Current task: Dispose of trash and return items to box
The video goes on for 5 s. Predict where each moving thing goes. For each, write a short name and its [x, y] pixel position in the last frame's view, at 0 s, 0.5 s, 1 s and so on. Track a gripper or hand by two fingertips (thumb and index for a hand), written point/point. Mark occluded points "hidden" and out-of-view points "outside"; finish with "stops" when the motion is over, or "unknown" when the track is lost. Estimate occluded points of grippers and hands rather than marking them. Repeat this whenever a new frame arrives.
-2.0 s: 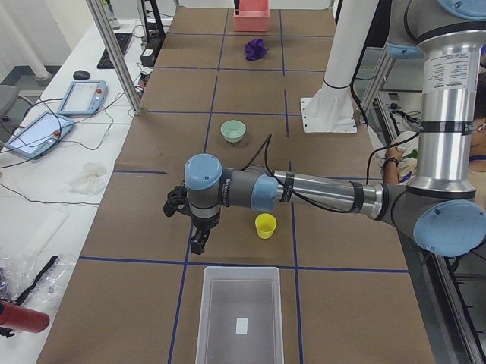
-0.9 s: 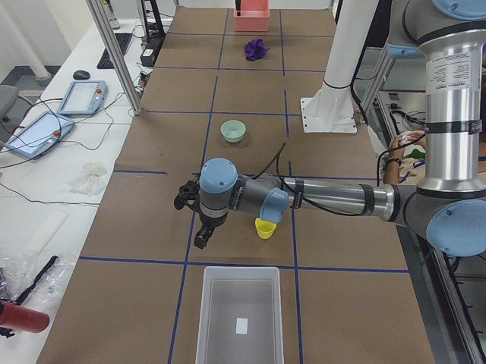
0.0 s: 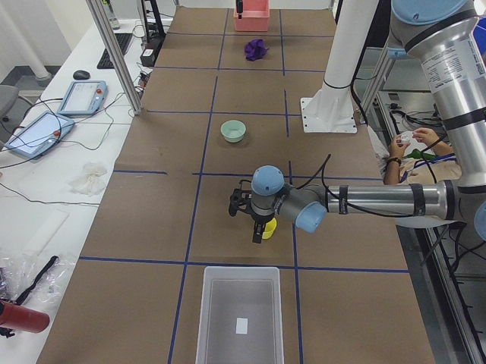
yellow cup: [266, 226] [266, 226] [266, 226] [266, 226] [266, 226] [266, 226] [254, 239] [233, 261] [212, 284] [223, 298] [239, 312]
robot's left gripper: [258, 239]/[263, 217] [265, 245]/[268, 222] [263, 247]/[267, 225] [261, 248]/[266, 227] [262, 247]/[266, 229] [264, 240]/[265, 235] [262, 226]/[262, 225] [247, 230]/[247, 229] [204, 290]/[205, 289] [217, 328]/[218, 327] [240, 325]/[241, 324]

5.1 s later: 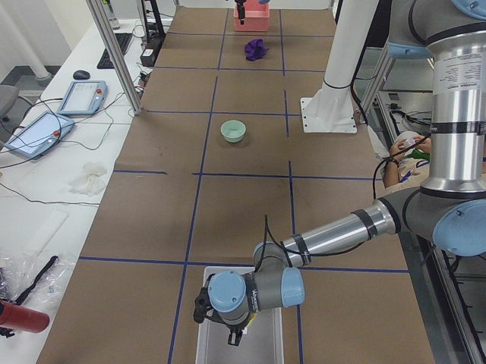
crumpled purple cloth: [256, 49] [256, 49] [256, 49] [256, 49] [256, 49] [256, 49] [256, 49] [256, 49] [256, 49] [256, 49] [253, 35]
robot's left gripper: [241, 327]/[241, 326] [245, 331]/[245, 330] [249, 334]/[250, 332] [250, 338]/[251, 331] [232, 333]/[236, 321] [208, 306]/[215, 291] [199, 245]/[206, 225] [196, 214]/[203, 194] [197, 205]/[203, 186] [197, 202]/[203, 183] [205, 182]/[208, 164]
robot's right gripper: [243, 26]/[240, 21] [243, 26]/[240, 21] [243, 26]/[241, 21] [243, 26]/[240, 21] [243, 26]/[240, 21] [242, 26]/[240, 21] [242, 27]/[240, 22] [250, 37]/[251, 32] [255, 48]/[256, 40] [255, 48]/[256, 45] [252, 34]/[252, 34]

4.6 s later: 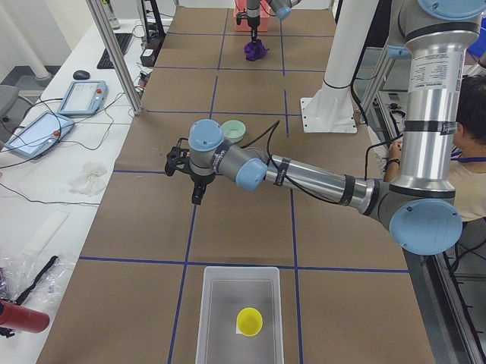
pale green bowl: [233, 131] [233, 131] [233, 131] [233, 131] [233, 131] [233, 131] [233, 131] [234, 129] [235, 128] [235, 127] [222, 137]
crumpled purple cloth: [256, 49] [252, 32] [248, 14] [248, 5] [250, 4] [254, 8] [257, 11] stops
robot's left gripper: [198, 201]/[204, 182] [207, 175]/[210, 157] [220, 147]/[220, 129] [229, 137]/[228, 120] [230, 136]/[230, 119] [235, 136]/[233, 120] [243, 144]/[240, 129] [241, 146]/[239, 134] [240, 144]/[239, 139] [236, 136]/[236, 135] [213, 130]/[213, 129]
robot's right gripper: [255, 47]/[255, 45] [251, 30]/[251, 29] outside outside outside outside outside outside [252, 0]/outside outside [244, 1]/outside

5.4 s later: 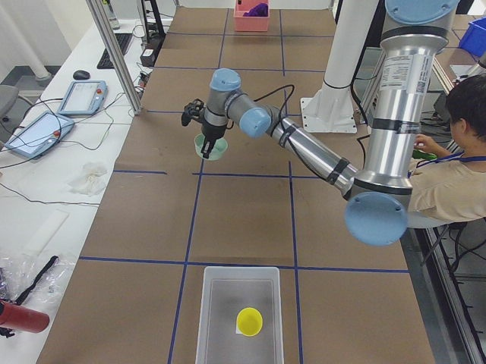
pale green bowl: [211, 146] [218, 218] [224, 282] [234, 292] [232, 293] [232, 295] stops
hand on the left: outside outside [407, 147]/[402, 141] [408, 147]/[404, 140] [408, 147]/[404, 140] [408, 147]/[404, 141] [406, 148]/[401, 142] [401, 152]/[395, 147] [396, 156]/[389, 151] outside outside
hand on the right: [415, 146]/[411, 140] [413, 145]/[410, 140] [412, 145]/[410, 139] [412, 144]/[410, 139] [413, 143]/[410, 138] [413, 143]/[409, 138] [413, 145]/[409, 140] [412, 146]/[409, 141] [411, 147]/[408, 143] [404, 157]/[401, 154] [397, 169]/[392, 168]
robot's left gripper: [205, 158]/[206, 158] [195, 238]/[195, 238] [213, 299]/[214, 298] [223, 308]/[224, 307] [225, 311]/[225, 310] [225, 309]/[226, 309] [225, 310]/[227, 305] [217, 314]/[228, 293] [193, 293]/[207, 270] [194, 253]/[204, 227] [201, 231]/[209, 207]

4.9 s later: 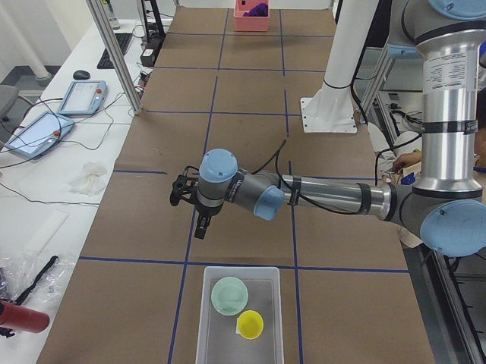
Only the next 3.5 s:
hand on the left: outside outside outside outside [393, 168]/[387, 163] [395, 161]/[390, 156] [399, 154]/[393, 149] [401, 149]/[395, 144]
robot's left gripper: [199, 235]/[207, 211] [204, 225]/[211, 201] [211, 231]/[220, 209] [218, 245]/[230, 223] [218, 245]/[231, 224] [219, 243]/[232, 222] [222, 234]/[235, 212] [213, 231]/[226, 209]

